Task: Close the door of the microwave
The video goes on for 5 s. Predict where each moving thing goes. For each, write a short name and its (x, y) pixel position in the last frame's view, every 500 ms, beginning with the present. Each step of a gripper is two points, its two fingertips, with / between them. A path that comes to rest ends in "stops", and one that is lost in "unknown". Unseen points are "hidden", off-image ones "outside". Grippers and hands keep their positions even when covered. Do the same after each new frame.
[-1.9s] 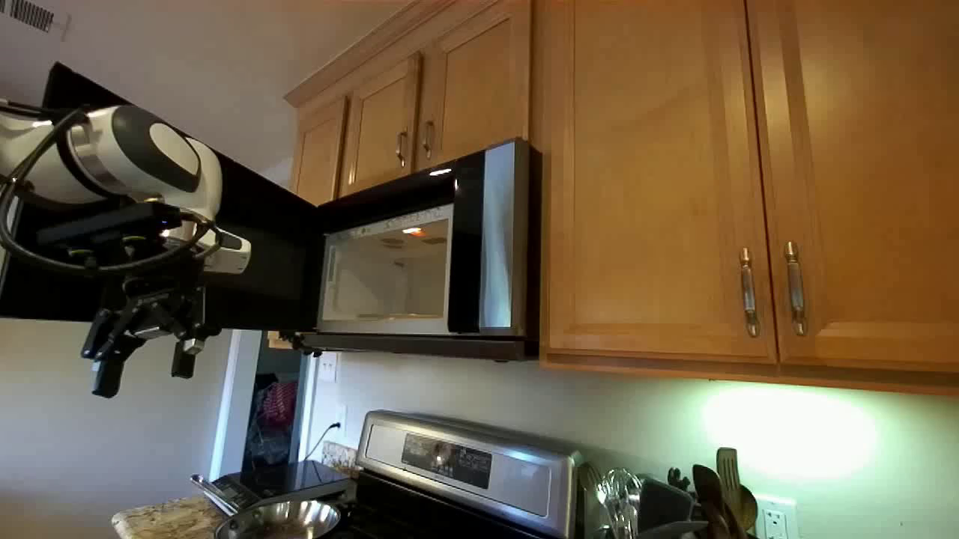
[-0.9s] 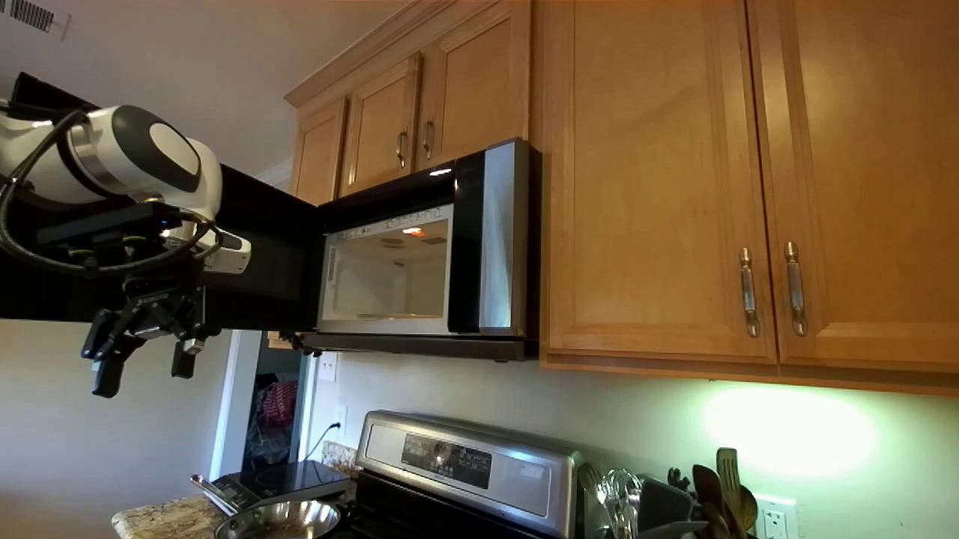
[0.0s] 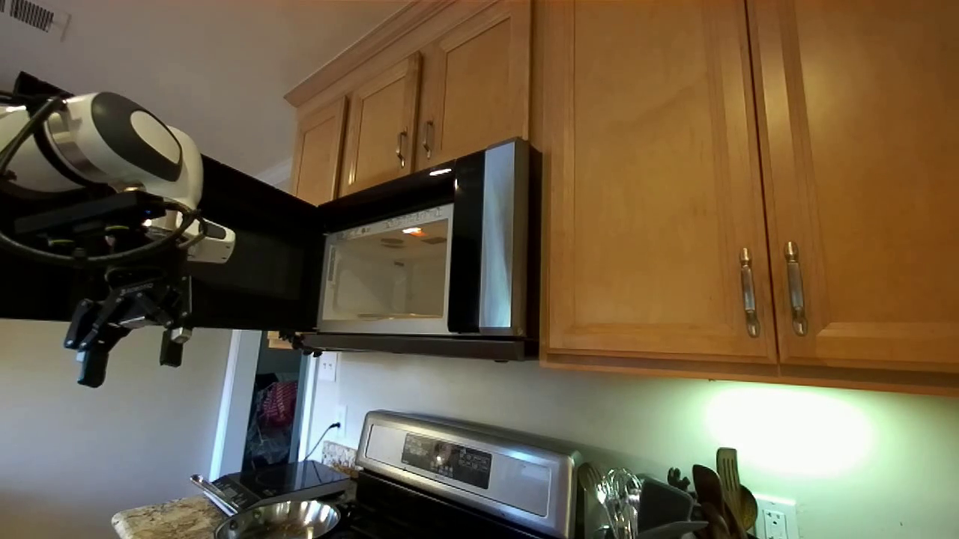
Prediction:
gripper: (169, 367)/(94, 386) (127, 308)/(50, 334) (169, 282)/(107, 303) (180, 258)/(119, 267) (182, 261)/(118, 258) (170, 273)/(103, 268) (134, 269)/(63, 262) (93, 262)/(15, 253) (49, 249)/outside (47, 247)/outside (59, 252)/outside

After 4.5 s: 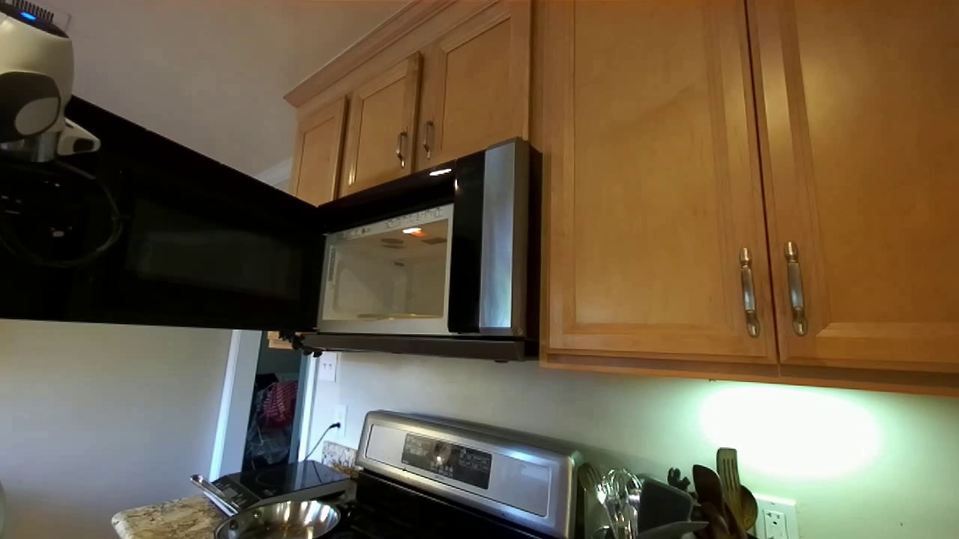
gripper: (44, 247)/outside (59, 252)/outside (57, 251)/outside (61, 248)/outside (89, 250)/(11, 247) (123, 262)/(52, 259) (77, 250)/outside (32, 244)/outside (39, 254)/outside (61, 253)/outside (64, 249)/outside

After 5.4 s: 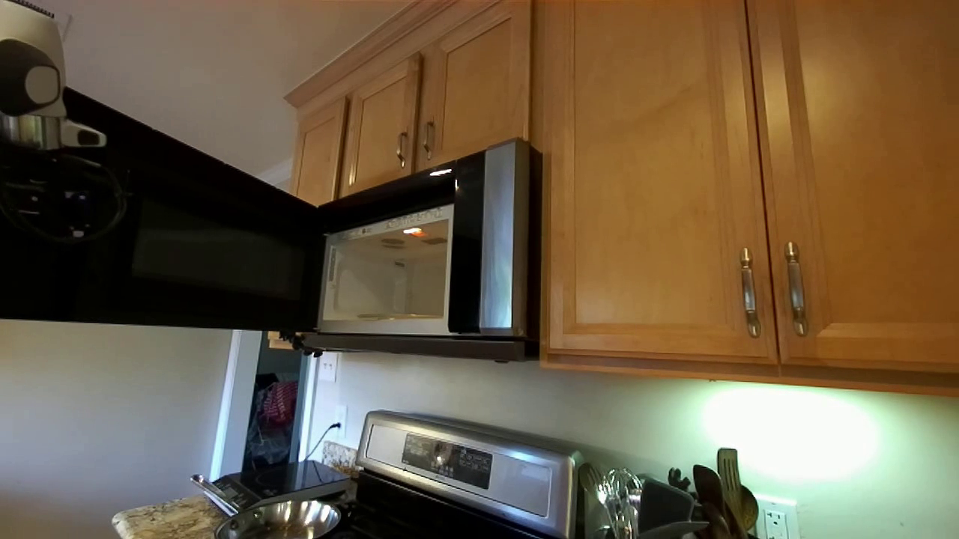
microwave door: (141, 229) (148, 228) (162, 226) (181, 223) (195, 223) (213, 223) (237, 223) (248, 223) (245, 223) (248, 223) (259, 224)
gripper: (70, 251)/outside (86, 249)/(7, 243) (112, 241)/(36, 238) (145, 232)/(74, 233) (167, 230)/(99, 235) (193, 228)/(132, 238) (228, 212)/(177, 231) (211, 211)/(160, 236) (107, 227)/(49, 235) (127, 241)/(104, 246) (147, 254)/(147, 254)

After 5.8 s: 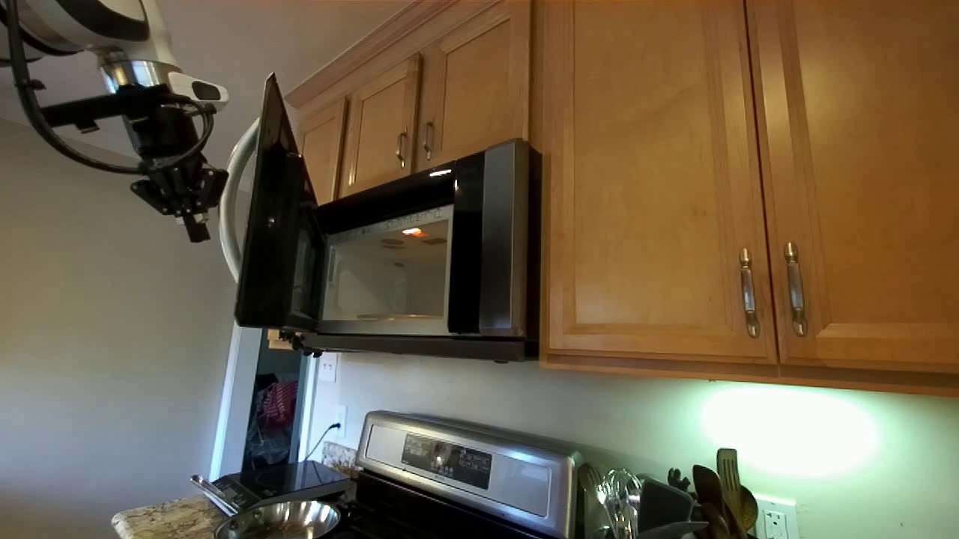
microwave door: (277, 225) (309, 227) (333, 229) (332, 229) (328, 229) (328, 229) (334, 231) stops
gripper: (203, 241)/(203, 241) (275, 238)/(275, 238) (290, 253)/(289, 253) (208, 270)/(207, 270) (250, 257)/(250, 257) (284, 253)/(283, 253) (316, 259)/(316, 259) (320, 260)/(309, 263) (205, 275)/(169, 278) (215, 273)/(193, 275) (280, 268)/(279, 268)

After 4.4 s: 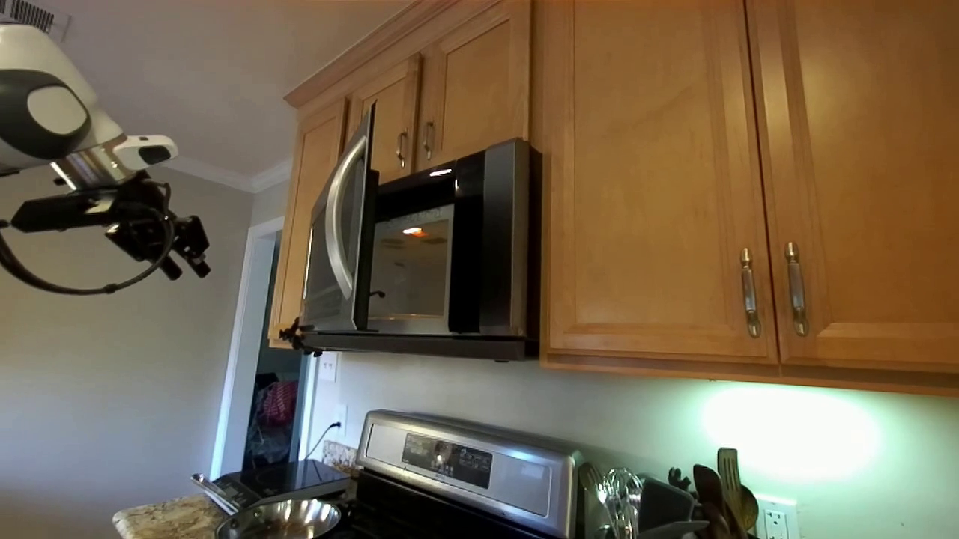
microwave door: (339, 234) (339, 234) (339, 234) (342, 234) (349, 236) (357, 238) (375, 243) (390, 248) stops
gripper: (204, 275)/(177, 277) (267, 268)/(264, 268) (324, 270)/(321, 270) (333, 271)/(318, 273) (340, 270)/(317, 273) (385, 270)/(363, 276) (414, 285)/(413, 286) (455, 285)/(453, 285) (468, 304)/(466, 304) (432, 305)/(430, 305) (427, 289)/(425, 290)

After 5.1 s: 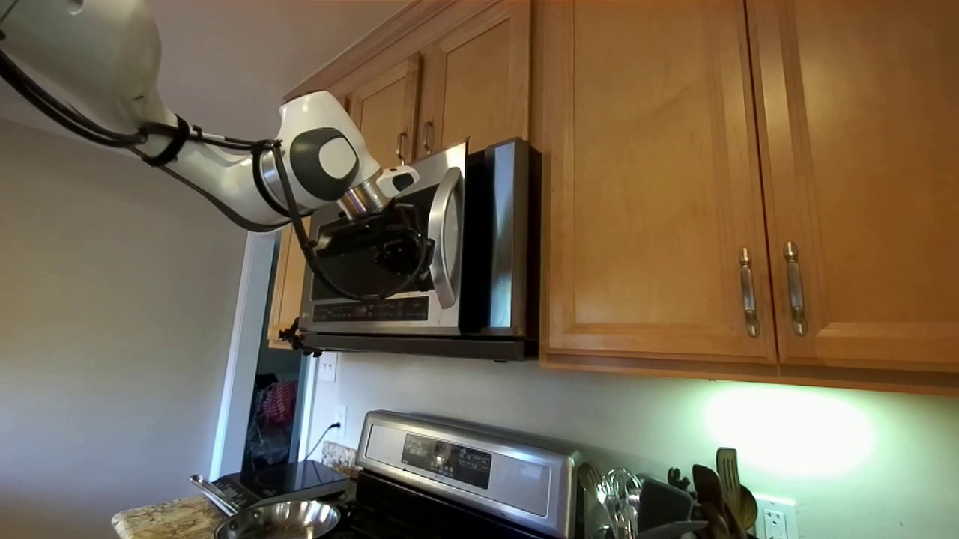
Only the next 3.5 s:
gripper: (429, 289)/(427, 290) (444, 302)/(442, 303) (452, 308)/(449, 308) (460, 311)/(458, 311) (460, 310)/(459, 311) (443, 306)/(441, 306) (391, 305)/(381, 306) (365, 343)/(334, 340)

